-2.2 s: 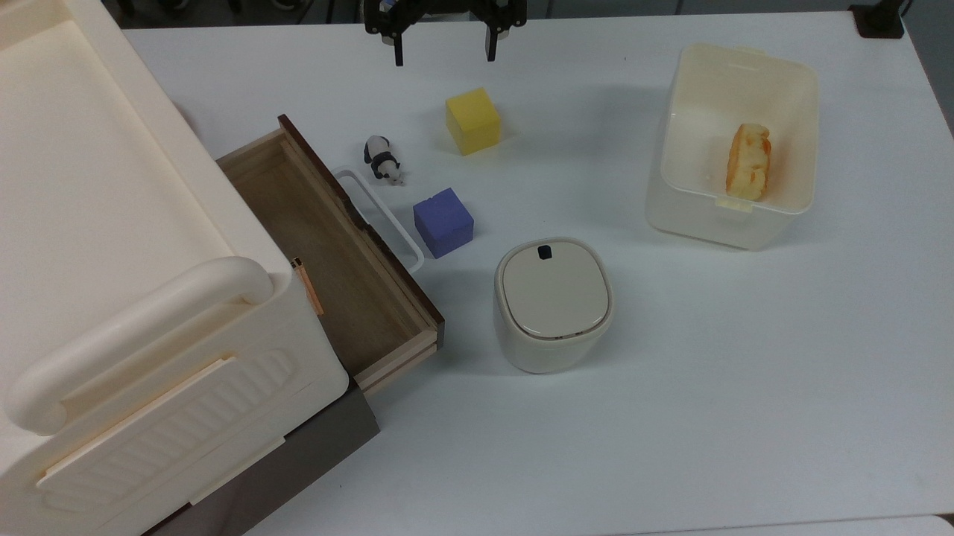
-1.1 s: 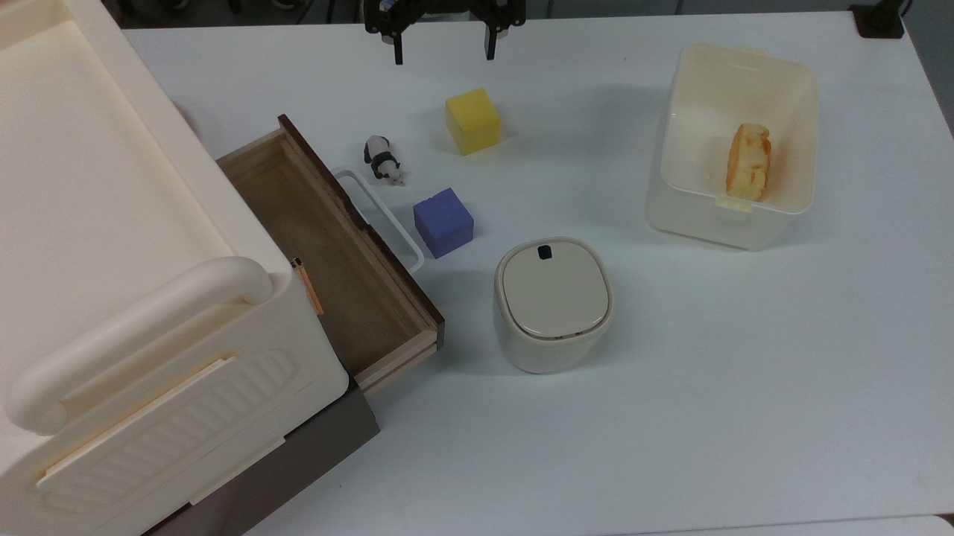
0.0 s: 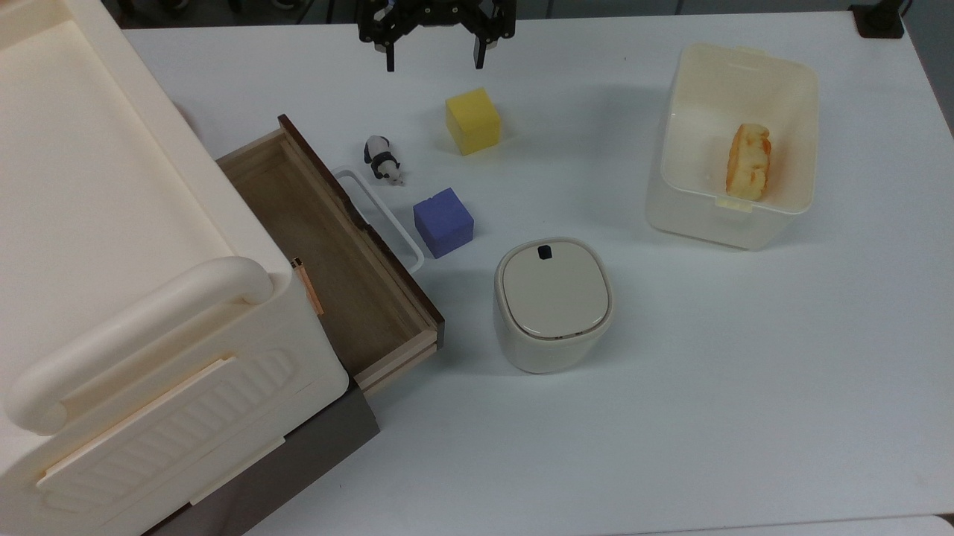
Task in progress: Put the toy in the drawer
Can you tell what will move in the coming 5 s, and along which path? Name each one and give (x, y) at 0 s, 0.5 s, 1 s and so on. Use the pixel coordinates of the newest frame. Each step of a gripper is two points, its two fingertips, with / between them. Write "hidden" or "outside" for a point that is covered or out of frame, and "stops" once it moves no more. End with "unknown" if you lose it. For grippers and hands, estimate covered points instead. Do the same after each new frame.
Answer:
gripper: (393, 64)/(473, 62) (402, 67)/(482, 63) (424, 78)/(496, 72) (412, 105)/(481, 102) (408, 76)/(475, 76) (343, 83)/(409, 85) (340, 130)/(401, 128) (342, 135)/(401, 127) (344, 144)/(401, 133) stops

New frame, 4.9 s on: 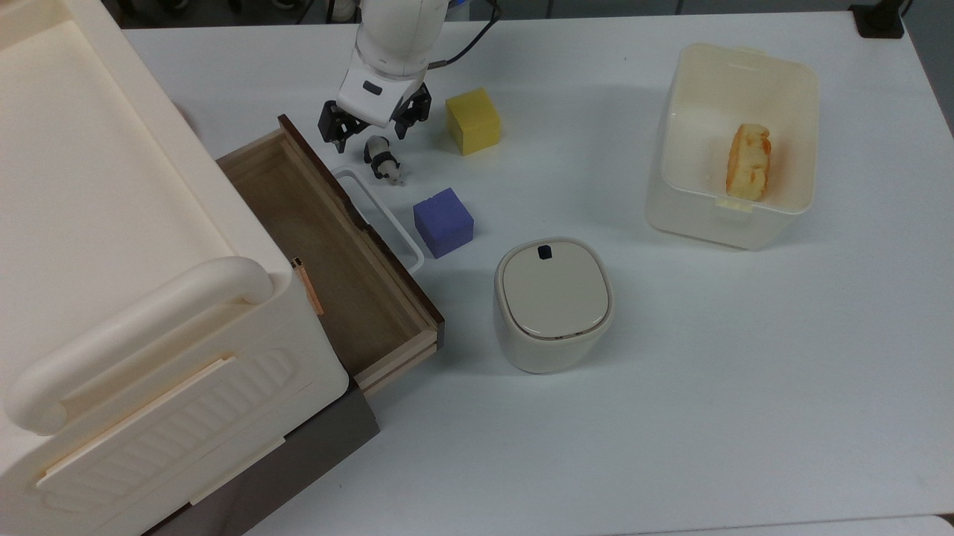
black and white toy panda: (383, 159) (383, 159) (383, 159) (383, 159) (383, 159) (383, 159) (383, 160) (400, 161) (410, 136) (427, 71) (339, 97)
gripper: (342, 148)/(397, 135) (337, 148)/(393, 136) (338, 150)/(392, 133) (340, 151)/(393, 133) (348, 159)/(403, 146) (355, 164)/(399, 153) (368, 164)/(390, 159) (385, 165)/(407, 159) (384, 143)/(409, 140) (409, 69)/(439, 68) (315, 92)/(348, 95)

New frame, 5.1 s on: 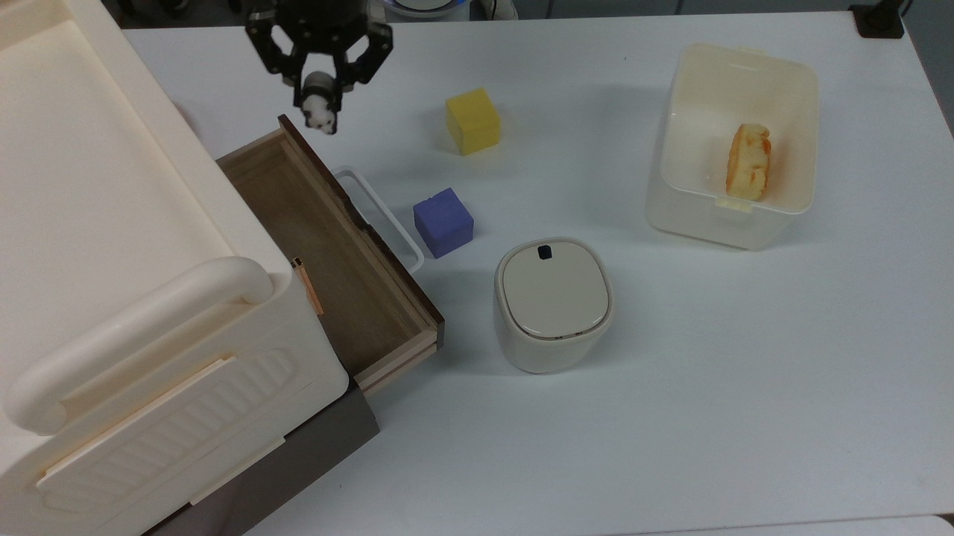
black and white toy panda: (319, 103) (251, 152) (253, 184) (272, 216) (306, 255) stops
gripper: (300, 103)/(333, 106) (233, 148)/(266, 153) (236, 184)/(269, 186) (249, 207)/(289, 208) (249, 204)/(326, 203) (275, 197)/(356, 193) (333, 120)/(416, 122) (366, 53)/(449, 62) outside/(474, 6) outside/(445, 7) (353, 5)/(438, 15)

